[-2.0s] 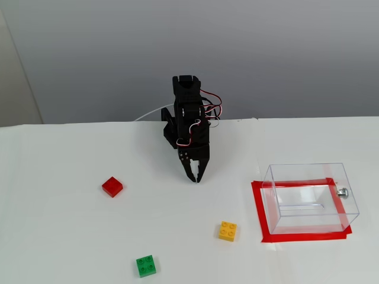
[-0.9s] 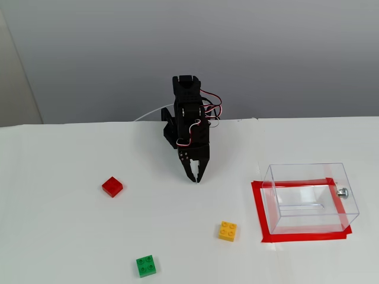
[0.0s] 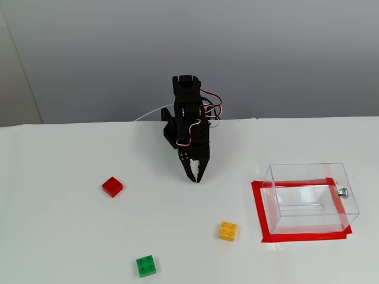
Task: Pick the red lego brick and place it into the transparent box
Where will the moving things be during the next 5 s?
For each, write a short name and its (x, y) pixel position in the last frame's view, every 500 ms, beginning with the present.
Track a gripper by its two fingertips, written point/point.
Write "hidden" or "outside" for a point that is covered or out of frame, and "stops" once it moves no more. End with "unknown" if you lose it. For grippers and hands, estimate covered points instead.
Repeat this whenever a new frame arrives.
gripper: (196, 184)/(196, 184) (196, 184)/(196, 184) (196, 184)/(196, 184) (190, 178)/(190, 178) (166, 175)/(166, 175) (142, 171)/(142, 171) (125, 176)/(125, 176) (112, 179)/(112, 179) (116, 182)/(116, 181) (120, 182)/(104, 166) (125, 185)/(108, 169)

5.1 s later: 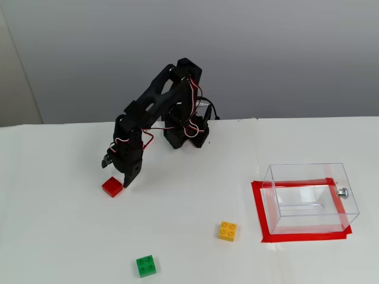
red lego brick: (113, 187) (112, 187) (112, 187) (114, 189) (117, 184) (135, 179) (163, 179) (199, 178) (248, 170) (281, 162) (293, 167)
gripper: (125, 185)/(109, 169) (123, 190)/(106, 174) (119, 194)/(104, 178) (120, 195)/(112, 187) (114, 193)/(106, 185) (130, 182)/(122, 174) (159, 187)/(146, 183) (207, 187)/(191, 187) (257, 172)/(243, 178) (287, 163)/(278, 171) (306, 166)/(298, 174)

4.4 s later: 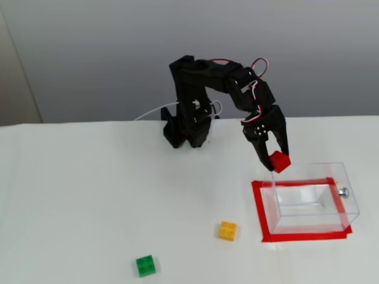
red lego brick: (280, 162) (291, 166) (303, 171) (308, 179) (309, 189) (313, 198) (320, 205) stops
gripper: (285, 161)/(275, 169) (304, 166)/(295, 175) (309, 165)/(302, 174) (321, 168)/(314, 177) (322, 167)/(313, 179) (322, 167)/(313, 180) (320, 168)/(320, 168) (309, 173)/(309, 173) (281, 169)/(281, 169) (231, 165)/(231, 165) (196, 166)/(196, 166)

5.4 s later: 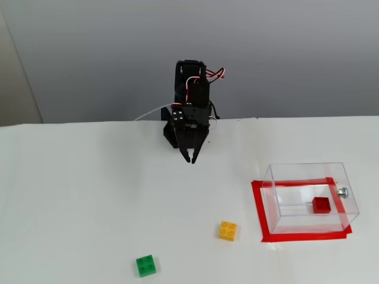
gripper: (191, 168)/(191, 168) (191, 171)/(191, 171) (195, 186)/(195, 186) (200, 194)/(200, 194) (197, 186)/(197, 186) stops

